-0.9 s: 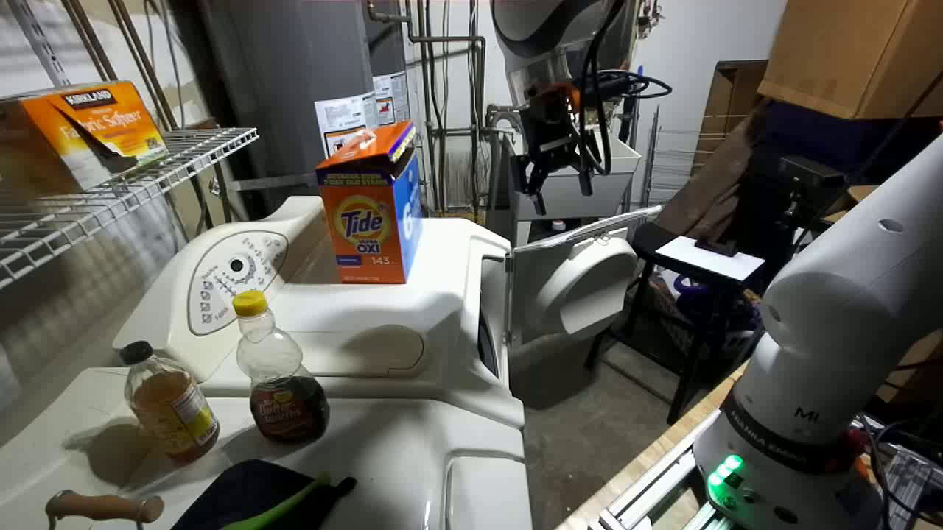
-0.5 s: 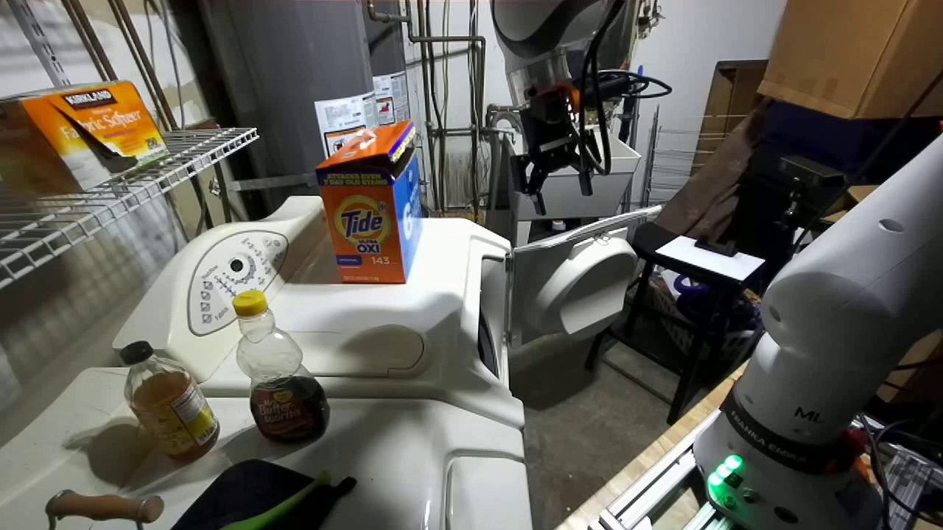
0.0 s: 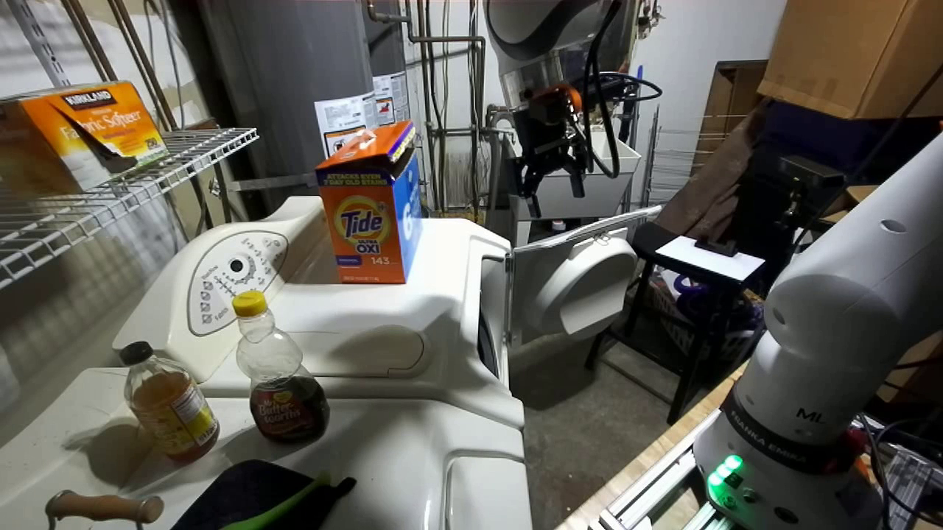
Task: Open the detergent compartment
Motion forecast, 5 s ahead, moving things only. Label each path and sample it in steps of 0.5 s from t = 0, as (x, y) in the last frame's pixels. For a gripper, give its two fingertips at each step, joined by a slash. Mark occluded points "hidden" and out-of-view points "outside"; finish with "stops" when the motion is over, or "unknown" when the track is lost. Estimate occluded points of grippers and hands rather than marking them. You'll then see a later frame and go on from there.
gripper: (578, 198)/(538, 216) (529, 213)/(500, 237) (478, 224)/(464, 249) (464, 230)/(454, 256) (438, 244)/(433, 269) (421, 274)/(419, 295) (406, 292)/(404, 310) (397, 308)/(393, 325) (391, 320)/(387, 336) (391, 326)/(386, 341) (380, 328)/(377, 341)

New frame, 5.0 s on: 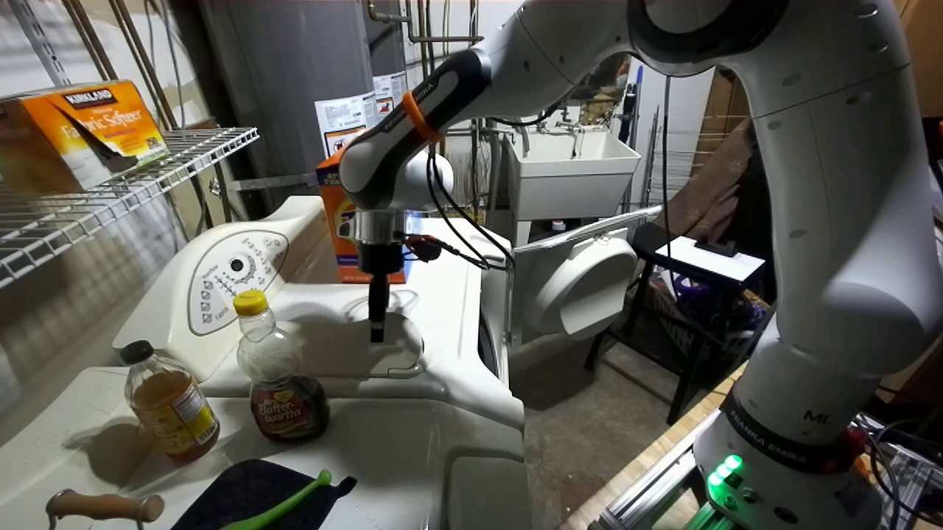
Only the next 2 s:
white oblong compartment lid: (337, 350) (330, 347) (321, 362) (320, 380) (318, 396)
gripper: (380, 328)/(377, 341) (359, 337)/(359, 351) (348, 332)/(348, 348) (366, 315)/(362, 333) (397, 283)/(385, 308)

